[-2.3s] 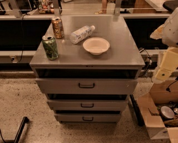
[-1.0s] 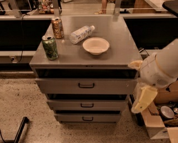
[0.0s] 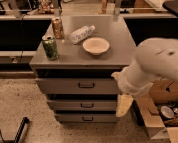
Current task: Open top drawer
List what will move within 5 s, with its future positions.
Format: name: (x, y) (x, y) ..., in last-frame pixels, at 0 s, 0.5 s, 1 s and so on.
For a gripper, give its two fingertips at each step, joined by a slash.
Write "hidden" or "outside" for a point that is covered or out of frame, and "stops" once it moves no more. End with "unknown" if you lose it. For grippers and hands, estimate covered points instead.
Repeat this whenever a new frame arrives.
robot gripper with yellow fingers: (112, 75)/(118, 115) (105, 76)/(109, 111) (103, 75)/(106, 109) (106, 75)/(107, 107) (108, 76)/(107, 103) (107, 77)/(107, 104) (107, 81)/(109, 108) (107, 84)/(110, 112) (107, 80)/(110, 111) (107, 77)/(109, 110) (108, 75)/(109, 108)

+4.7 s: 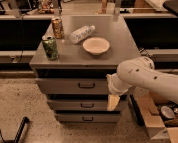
grey top drawer: (86, 82) (86, 82) (86, 82) (86, 85) (86, 90) (86, 93) stops
robot gripper with yellow fingers: (107, 76)/(109, 110) (108, 76)/(109, 106) (108, 78)/(107, 100) (107, 84)/(107, 102) (104, 84)/(107, 105) (103, 80)/(108, 109) (102, 75)/(110, 113) (104, 79)/(110, 104) (107, 82)/(110, 96) (110, 86)/(112, 93) (110, 90)/(112, 93)

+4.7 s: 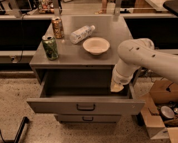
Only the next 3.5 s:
grey top drawer: (86, 93) (86, 93) (86, 93) (86, 94) (86, 99) (86, 100) (86, 102) (86, 102)
robot gripper with yellow fingers: (111, 88)/(112, 91) (110, 91)/(112, 94) (109, 94)/(110, 97) (106, 99)/(108, 101) (103, 106)/(106, 109) (101, 110)/(103, 113) (98, 114)/(101, 117) (99, 113)/(102, 116)

